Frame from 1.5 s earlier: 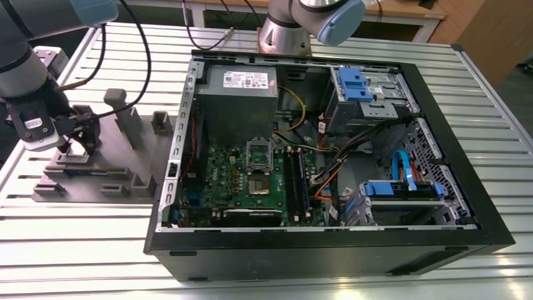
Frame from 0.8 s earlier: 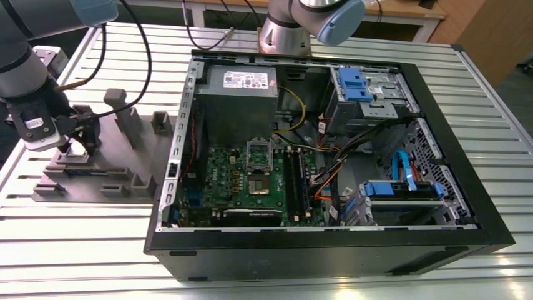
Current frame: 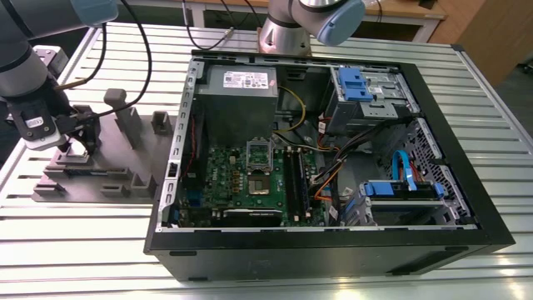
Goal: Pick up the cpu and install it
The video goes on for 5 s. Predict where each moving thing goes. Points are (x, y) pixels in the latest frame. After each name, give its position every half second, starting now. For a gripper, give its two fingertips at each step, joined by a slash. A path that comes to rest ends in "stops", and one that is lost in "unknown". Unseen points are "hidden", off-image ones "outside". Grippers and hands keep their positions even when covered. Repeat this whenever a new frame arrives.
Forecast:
silver square CPU chip: (78, 148) (78, 148) (78, 148) (78, 148) (78, 148) (77, 146) (76, 145) (75, 143) (74, 142) (72, 140) (70, 138)
gripper: (95, 153)/(71, 152) (94, 153)/(71, 152) (93, 153)/(73, 153) (93, 153)/(73, 153) (93, 153)/(73, 152) (92, 152)/(72, 152) (91, 150)/(70, 150) (89, 148)/(68, 147) (89, 148)/(68, 147) (88, 146)/(67, 145) (85, 143)/(64, 142)

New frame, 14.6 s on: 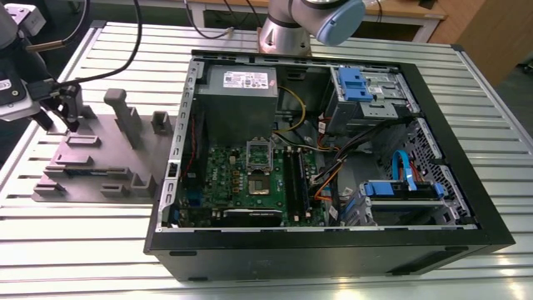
silver square CPU chip: (60, 126) (58, 123) (57, 122) (57, 122) (56, 121) (54, 119) stops
gripper: (77, 132)/(55, 131) (75, 129)/(52, 129) (74, 127)/(51, 127) (73, 127)/(51, 127) (73, 127)/(51, 127) (71, 124)/(48, 123) stops

